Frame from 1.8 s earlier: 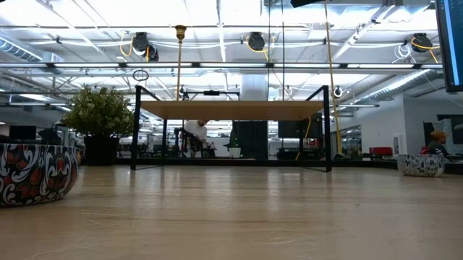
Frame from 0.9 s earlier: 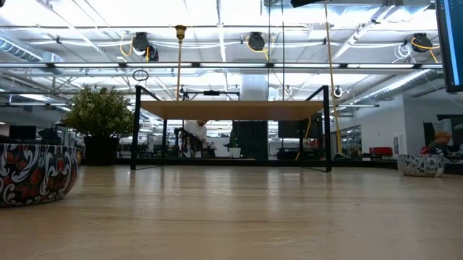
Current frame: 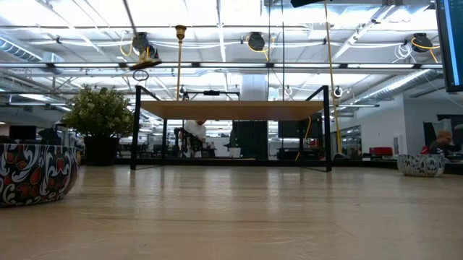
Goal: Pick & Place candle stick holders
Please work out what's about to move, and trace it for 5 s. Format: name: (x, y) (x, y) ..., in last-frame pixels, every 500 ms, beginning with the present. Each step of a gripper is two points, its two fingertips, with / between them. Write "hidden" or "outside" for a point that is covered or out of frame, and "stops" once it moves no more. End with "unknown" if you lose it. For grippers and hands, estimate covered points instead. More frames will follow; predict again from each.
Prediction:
gold candlestick holder: (135, 30) (177, 32) (180, 41) (184, 54) (183, 58) (184, 52) (179, 49) (178, 45) (178, 40) (182, 36) (185, 32)
robot's left gripper: outside outside (169, 12)/(170, 12) (175, 25)/(175, 25) (174, 28)/(174, 28) (175, 23)/(175, 22) (169, 18)/(169, 18) (166, 12)/(166, 12) (165, 2)/(165, 1) outside outside
robot's right gripper: (289, 6)/(292, 8) (289, 6)/(292, 9) (290, 8)/(293, 10) (291, 9)/(293, 10) (292, 10)/(294, 12) (295, 15)/(297, 16) (283, 5)/(284, 9) (233, 2)/(232, 7) outside/(200, 2) outside/(185, 7) outside

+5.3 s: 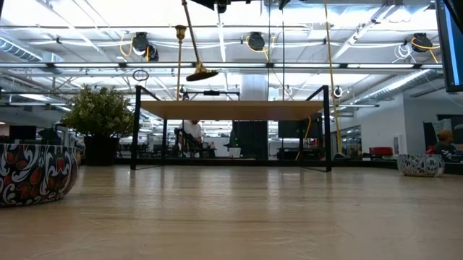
gold candlestick holder: (193, 38) (198, 35) (198, 37) (198, 35) (198, 29) (198, 31) (198, 31) (195, 15) (192, 6) stops
robot's right gripper: outside outside/(180, 0) outside outside outside outside outside outside outside outside outside

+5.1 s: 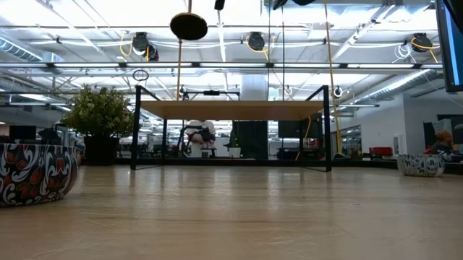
gold candlestick holder: (190, 4) (189, 4) (188, 4) (180, 4) (175, 3) stops

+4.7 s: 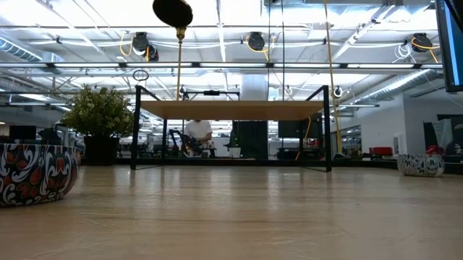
gold candlestick holder: (175, 0) (172, 4) (174, 16) (175, 29) (177, 55) (171, 62) stops
robot's left gripper: outside outside outside (183, 13)/(184, 13) (182, 40)/(183, 40) (177, 49)/(178, 49) (177, 52)/(178, 52) (178, 58)/(178, 57) (178, 58)/(179, 57) (179, 60)/(183, 59) (174, 59)/(180, 58)
robot's right gripper: outside outside outside/(207, 7) (245, 9)/(245, 21) (256, 8)/(255, 19) (259, 16)/(259, 27) stops

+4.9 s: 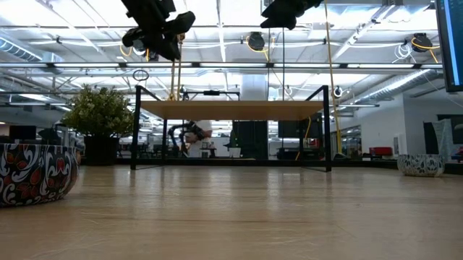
robot's left gripper: (176, 60)/(181, 59) (171, 55)/(176, 53) (173, 44)/(178, 41) (167, 18)/(171, 12) (160, 7)/(164, 0) (162, 12)/(165, 5) (156, 3)/outside outside outside (149, 9)/outside (128, 29)/(123, 19)
robot's right gripper: (260, 18)/(260, 28) (260, 18)/(260, 27) (260, 18)/(260, 28) (287, 32)/(285, 45) outside/(330, 19) outside outside outside outside outside outside

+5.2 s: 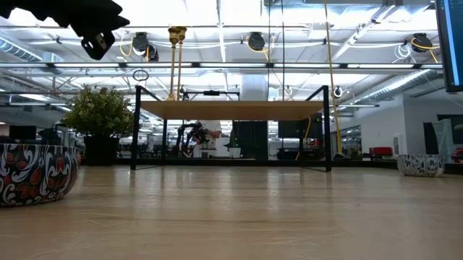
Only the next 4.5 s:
gold candlestick holder: hidden hidden hidden hidden hidden hidden hidden hidden (459, 156) (389, 77)
robot's left gripper: (129, 21)/(123, 11) (128, 21)/(124, 11) (127, 11)/outside (127, 10)/outside (127, 10)/outside (127, 10)/outside (127, 10)/outside (128, 9)/outside (128, 9)/outside outside

